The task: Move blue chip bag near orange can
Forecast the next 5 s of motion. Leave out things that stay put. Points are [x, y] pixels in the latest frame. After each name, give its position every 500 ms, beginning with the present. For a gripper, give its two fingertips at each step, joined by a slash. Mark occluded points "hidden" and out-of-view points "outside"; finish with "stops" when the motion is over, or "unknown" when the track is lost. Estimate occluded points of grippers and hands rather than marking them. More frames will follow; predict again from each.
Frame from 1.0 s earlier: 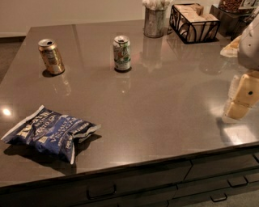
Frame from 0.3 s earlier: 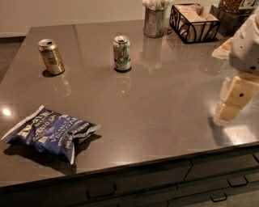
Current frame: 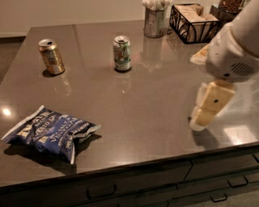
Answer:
blue chip bag: [51, 133] [51, 133] [51, 133] [51, 133] [51, 133] [46, 129] [46, 119] [48, 106] [51, 93] [54, 84] [55, 83]
robot gripper: [196, 128]/[191, 60] [156, 138]/[152, 71] [123, 149]/[120, 85] [97, 159]/[97, 97] [80, 168]/[80, 108] [74, 156]/[75, 120] [72, 139]/[73, 117] [72, 121]/[73, 105] [72, 102]/[73, 93] [71, 93]/[72, 85] [69, 94]/[71, 80]

